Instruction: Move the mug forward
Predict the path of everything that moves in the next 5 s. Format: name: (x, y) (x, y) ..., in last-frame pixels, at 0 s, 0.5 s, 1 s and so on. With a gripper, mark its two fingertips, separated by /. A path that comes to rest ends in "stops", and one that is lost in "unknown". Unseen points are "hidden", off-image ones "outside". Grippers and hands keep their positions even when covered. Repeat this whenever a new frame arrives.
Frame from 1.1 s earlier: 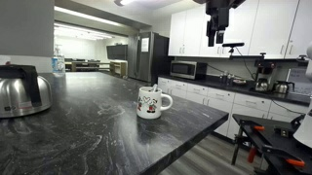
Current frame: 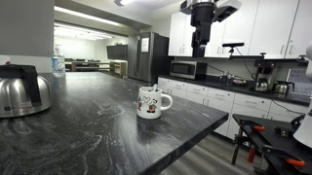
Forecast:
white cartoon-print mug: (152, 103) (152, 103) (152, 103) (152, 103) (152, 103) (152, 99) (151, 83) (144, 77) (138, 86) (137, 88) (136, 90)
gripper: (195, 58)/(201, 57) (171, 74)/(175, 77) (156, 85)/(158, 90) (151, 96)/(152, 101) (152, 104)/(153, 106) (151, 102)/(152, 103) (150, 84)/(150, 84) (142, 78)/(141, 78) (135, 87)/(135, 88) (134, 90)/(134, 90) (134, 82)/(131, 83)

